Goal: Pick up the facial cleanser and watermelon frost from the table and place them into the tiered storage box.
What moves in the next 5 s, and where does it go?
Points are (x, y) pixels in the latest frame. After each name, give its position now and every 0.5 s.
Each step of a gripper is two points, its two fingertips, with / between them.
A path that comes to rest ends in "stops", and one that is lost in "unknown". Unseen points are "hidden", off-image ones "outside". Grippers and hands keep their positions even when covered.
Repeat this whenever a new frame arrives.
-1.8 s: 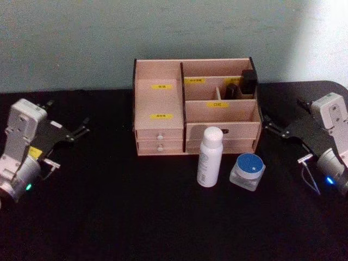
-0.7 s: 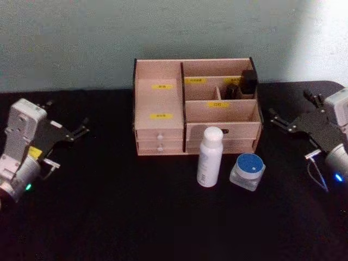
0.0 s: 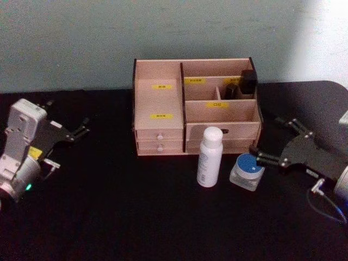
white spray bottle: (210, 157) (210, 157) (210, 157) (210, 157) (210, 157) (210, 158) (209, 156) (210, 148) (211, 127) (214, 87) (214, 69)
robot's right gripper: (252, 147)/(277, 121) (230, 163)/(250, 135) (216, 169)/(233, 142) (205, 168)/(221, 142) (200, 166)/(216, 141) (201, 165)/(215, 142) (203, 161)/(213, 145) (203, 161)/(212, 145) (207, 121)/(218, 104) (209, 77)/(222, 64) (207, 68)/(221, 57)

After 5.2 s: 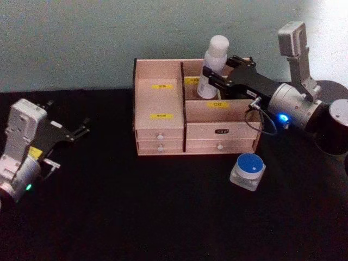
white spray bottle: (213, 67) (209, 72) (207, 80) (207, 82) stops
robot's right gripper: (206, 68)/(220, 57) (203, 72)/(216, 62) (200, 82)/(213, 72) (200, 83)/(213, 73) (197, 85)/(216, 70) (199, 80)/(221, 63) (219, 79)/(243, 60) (240, 112)/(263, 90) (245, 150)/(266, 129) (240, 164)/(261, 143) (240, 170)/(261, 150)

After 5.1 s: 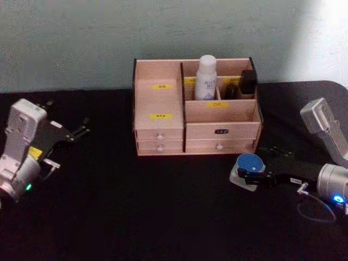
clear jar with blue lid: (247, 172) (247, 172) (247, 172) (246, 173) (246, 173) (227, 152) (208, 132) (188, 114) (169, 97) (160, 95) (161, 95)
robot's right gripper: (240, 170)/(261, 150) (239, 175)/(259, 155) (240, 176)/(259, 156) (241, 174)/(257, 157) (242, 173)/(256, 158) (231, 165)/(243, 148) (207, 134)/(220, 117) (182, 110)/(195, 94) (166, 98)/(179, 83) (156, 96)/(169, 82) (157, 94)/(171, 82)

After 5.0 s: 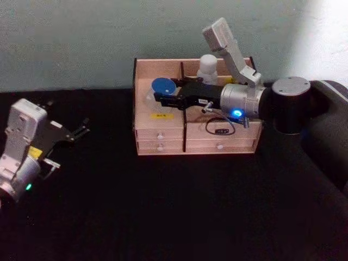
robot's right gripper: (157, 94)/(171, 82) (157, 94)/(171, 81) (156, 95)/(173, 80) (155, 97)/(175, 79) (170, 93)/(190, 72) (233, 99)/(257, 81) (283, 90)/(318, 77) (277, 114)/(309, 101) stops

